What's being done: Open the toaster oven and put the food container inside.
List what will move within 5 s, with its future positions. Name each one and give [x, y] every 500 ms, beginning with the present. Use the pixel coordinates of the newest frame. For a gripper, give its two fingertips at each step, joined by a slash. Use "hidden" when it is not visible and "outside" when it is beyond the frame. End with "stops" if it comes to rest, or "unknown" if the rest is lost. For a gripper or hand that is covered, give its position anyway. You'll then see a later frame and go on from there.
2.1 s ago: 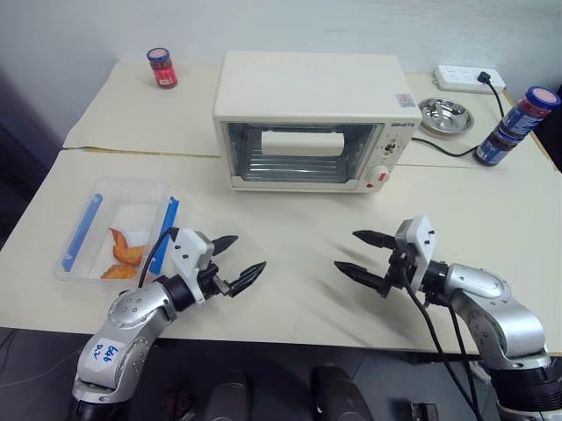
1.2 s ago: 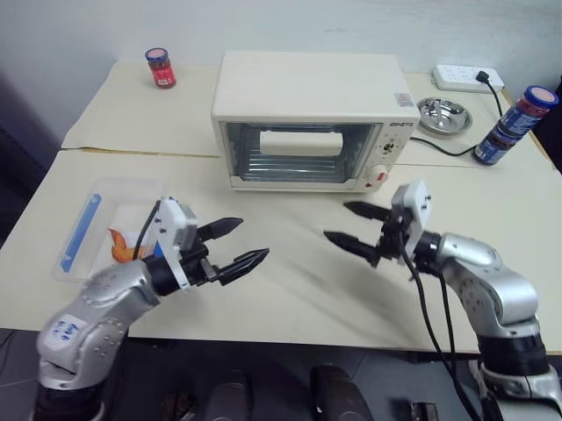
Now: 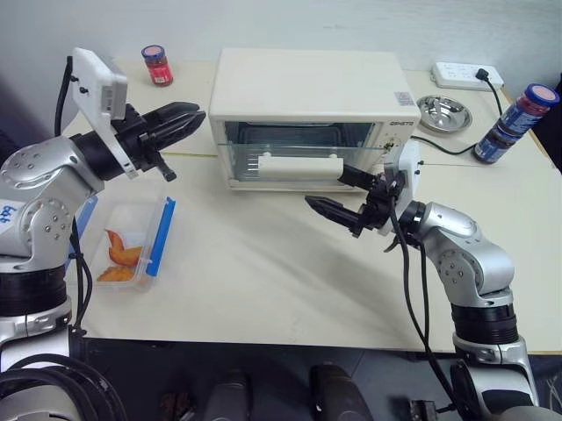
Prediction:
glass toaster oven door with white handle: [298, 166] [299, 177] [301, 197] [297, 216] [297, 223] [299, 223] stops
clear food container with blue clips holding chicken wings: [117, 235] [118, 234] [119, 232] [119, 232] [120, 232] [123, 231] [127, 230] [129, 230] [128, 230] [137, 211] [165, 199]
left gripper: [199, 107]/[205, 113] [232, 144]/[234, 148] [255, 181]/[256, 183] [261, 196]/[263, 199] [218, 180]/[221, 183] [134, 178]/[139, 182] [92, 229]/[96, 234] [87, 254]/[88, 262] [106, 261]/[105, 270] [104, 236]/[106, 247] [122, 209]/[126, 219]
right gripper: [327, 169]/[305, 197] [345, 181]/[322, 210] [392, 200]/[367, 230] [397, 190]/[374, 226] [370, 183]/[353, 223] [342, 183]/[333, 223] [330, 188]/[324, 229] [328, 191]/[323, 231] [329, 190]/[322, 232] [330, 190]/[322, 231] [337, 190]/[326, 229]

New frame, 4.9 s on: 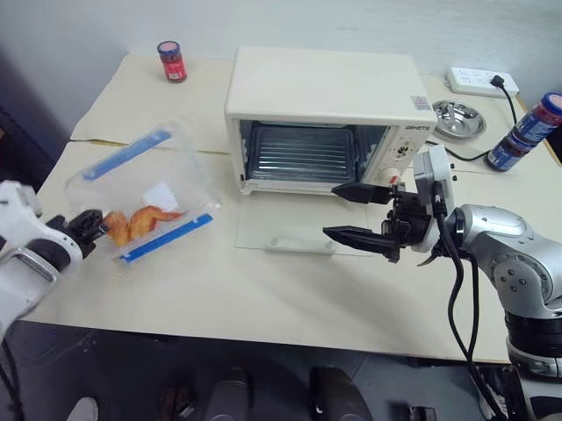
clear food container with blue clips holding chicken wings: [145, 196] [246, 209] [277, 199] [284, 206] [280, 205] [281, 205] [285, 191] [299, 160] [292, 151] [297, 150] [297, 150]
left gripper: [102, 216]/[107, 228] [200, 182]/[199, 185] [231, 183]/[230, 188] [252, 169]/[251, 175] [218, 118]/[217, 123] [216, 232]/[216, 235] [238, 218]/[238, 220] [245, 164]/[245, 168] [233, 151]/[235, 156] [196, 162]/[202, 175] [191, 168]/[193, 214]
right gripper: [331, 189]/[322, 230] [358, 191]/[343, 228] [384, 197]/[362, 231] [391, 199]/[367, 232] [385, 197]/[367, 227] [319, 253]/[319, 256] [306, 234]/[306, 237] [304, 185]/[304, 188] [313, 170]/[313, 173] [340, 210]/[340, 212] [358, 261]/[358, 263]

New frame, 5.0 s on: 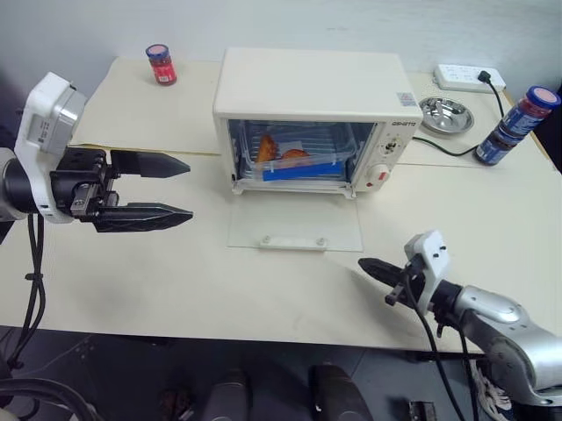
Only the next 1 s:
glass toaster oven door with white handle: [295, 222] [298, 200] [302, 160]
left gripper: [191, 168]/[193, 214] [187, 153]/[194, 199] [167, 140]/[179, 181]
right gripper: [358, 261]/[358, 263] [363, 210]/[363, 213] [423, 172]/[410, 187]

